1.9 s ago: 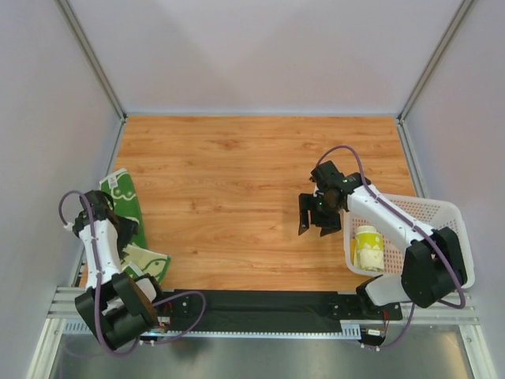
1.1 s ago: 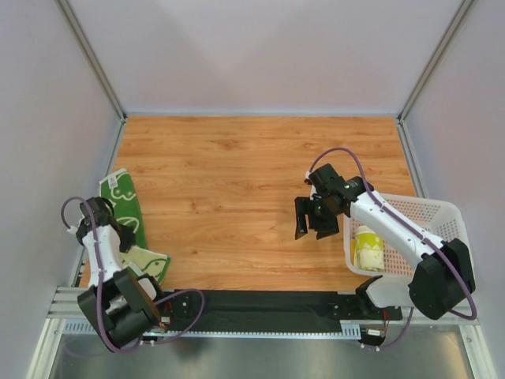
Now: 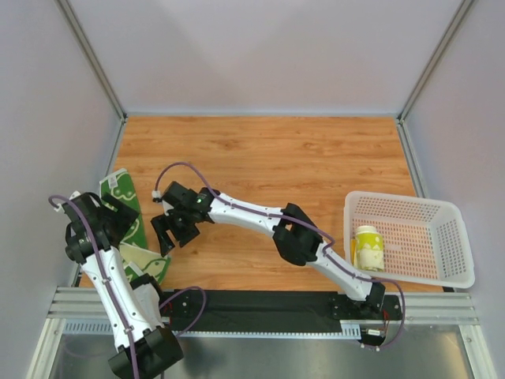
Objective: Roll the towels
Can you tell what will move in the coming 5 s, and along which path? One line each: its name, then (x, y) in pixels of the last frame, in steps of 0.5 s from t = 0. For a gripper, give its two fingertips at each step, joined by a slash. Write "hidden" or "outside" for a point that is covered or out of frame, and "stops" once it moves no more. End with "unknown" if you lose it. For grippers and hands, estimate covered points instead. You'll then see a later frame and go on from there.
green patterned towel: (128, 234) (127, 234) (126, 235) (126, 235) (126, 235) (131, 235) (151, 232) (209, 217) (225, 212) stops
robot's left gripper: (123, 234)/(136, 213) (119, 226)/(134, 206) (123, 229)/(138, 209) (126, 228)/(142, 209) (129, 216)/(146, 199) (135, 209)/(152, 193) (136, 208)/(152, 193) (139, 215)/(158, 197) (140, 221)/(160, 203) (140, 205)/(157, 189) (150, 190)/(158, 181)
robot's right gripper: (164, 253)/(181, 245) (153, 267)/(168, 261) (172, 256)/(172, 256) (218, 223)/(218, 223) (144, 266)/(144, 266) (166, 260)/(166, 260) (206, 234)/(206, 234) (284, 204)/(291, 204) (290, 197)/(301, 198) (288, 204)/(297, 205) (289, 201)/(297, 202)

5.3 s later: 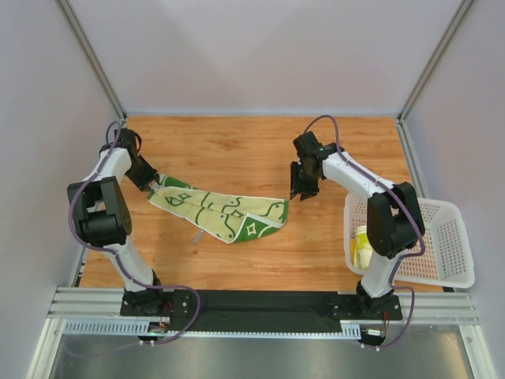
green patterned towel: (225, 212) (225, 212) (225, 212) (225, 213) (224, 213) (226, 213) (232, 226) (232, 228) (231, 219) (230, 205) (230, 205)
robot's left gripper: (153, 189)/(159, 184) (153, 196)/(160, 190) (156, 193)/(156, 193) (159, 200)/(159, 200) (158, 198)/(158, 198) (152, 195)/(152, 195) (144, 209)/(144, 209) (152, 206)/(152, 206) (163, 188)/(163, 188) (147, 183)/(168, 169) (127, 186)/(149, 172)
robot's right gripper: (292, 198)/(300, 199) (289, 200)/(298, 201) (284, 197)/(298, 200) (282, 201)/(295, 203) (283, 200)/(283, 200) (288, 197)/(288, 197) (320, 208)/(320, 208) (312, 199)/(312, 199) (293, 169)/(293, 169) (301, 166)/(316, 168) (301, 177)/(317, 178)

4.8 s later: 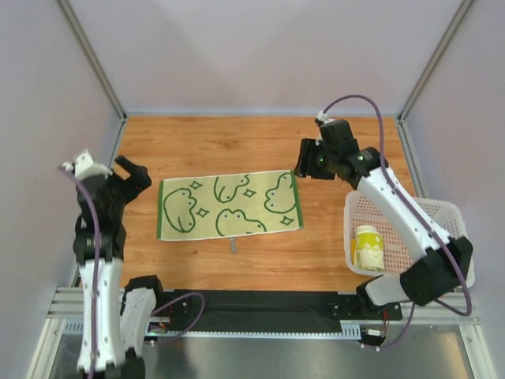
robot's left gripper: (122, 184)/(145, 167) (137, 205)/(159, 191) (154, 242)/(172, 223) (153, 247)/(169, 227) (156, 240)/(165, 228) (159, 240)/(162, 235) (160, 238)/(160, 238) (157, 237)/(157, 237) (157, 236)/(157, 236) (156, 229)/(156, 229) (155, 218)/(155, 218)
robot's right gripper: (297, 171)/(313, 173) (304, 188)/(319, 188) (302, 198)/(317, 200) (300, 211)/(313, 212) (302, 214)/(308, 214) (301, 213)/(308, 214) (299, 216)/(305, 217) (297, 227)/(306, 228) (299, 226)/(300, 226) (305, 226)/(305, 226) (303, 209)/(303, 209)

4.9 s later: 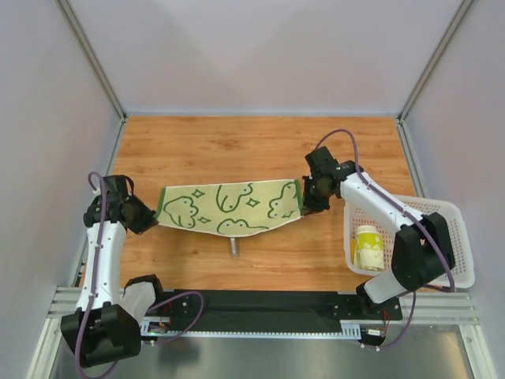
robot's left gripper: (156, 222)/(156, 222) (155, 207)/(155, 207) (154, 203)/(154, 203) (155, 194)/(155, 194) (148, 178)/(156, 172) (152, 192)/(161, 186) (152, 213)/(161, 208) (150, 213)/(158, 209) (153, 214)/(162, 210) stops
robot's right gripper: (304, 214)/(304, 214) (300, 194)/(300, 194) (301, 188)/(301, 188) (300, 181)/(300, 181) (299, 165)/(310, 168) (293, 188)/(300, 190) (293, 200)/(297, 201) (306, 210)/(310, 211) (290, 207)/(304, 213) (285, 199)/(299, 206) (295, 194)/(307, 201)

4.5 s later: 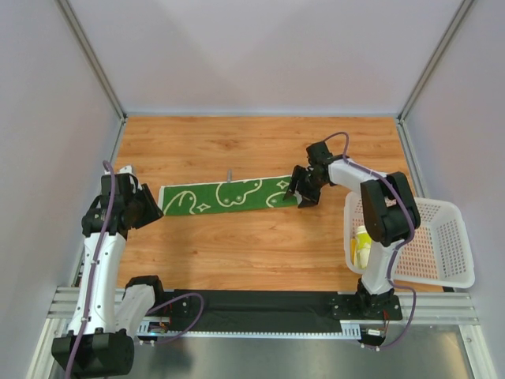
green patterned towel: (230, 197) (229, 197) (229, 197) (239, 198) (249, 199) (237, 200) (232, 200) (230, 200) (227, 201) stops
robot's right gripper: (286, 199)/(299, 206) (296, 194)/(307, 200) (291, 196)/(298, 200) (300, 202)/(300, 202) (317, 192)/(317, 192) (268, 175)/(268, 175) (245, 187)/(245, 187) (235, 190)/(235, 190) (222, 191)/(222, 191) (217, 199)/(217, 199) (206, 208)/(213, 206)

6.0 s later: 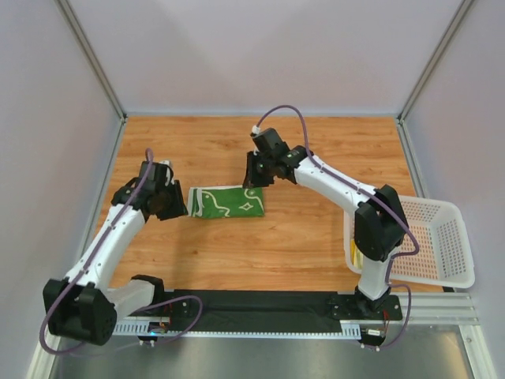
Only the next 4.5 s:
green patterned towel: (226, 202) (226, 202) (225, 202) (223, 202) (222, 202) (219, 203) (219, 208) stops
robot's left gripper: (179, 214)/(187, 212) (192, 208)/(200, 205) (199, 211)/(199, 211) (197, 197)/(197, 197) (191, 212)/(191, 212) (190, 212)/(190, 212) (190, 209)/(190, 209) (182, 187)/(185, 187) (169, 178)/(198, 176) (196, 199)/(220, 204)
robot's right gripper: (244, 186)/(247, 186) (249, 204)/(250, 204) (255, 213)/(255, 213) (254, 213)/(255, 213) (251, 214)/(254, 214) (246, 192)/(249, 193) (258, 210)/(259, 210) (257, 194)/(265, 194) (269, 191)/(291, 189) (279, 203)/(302, 200)

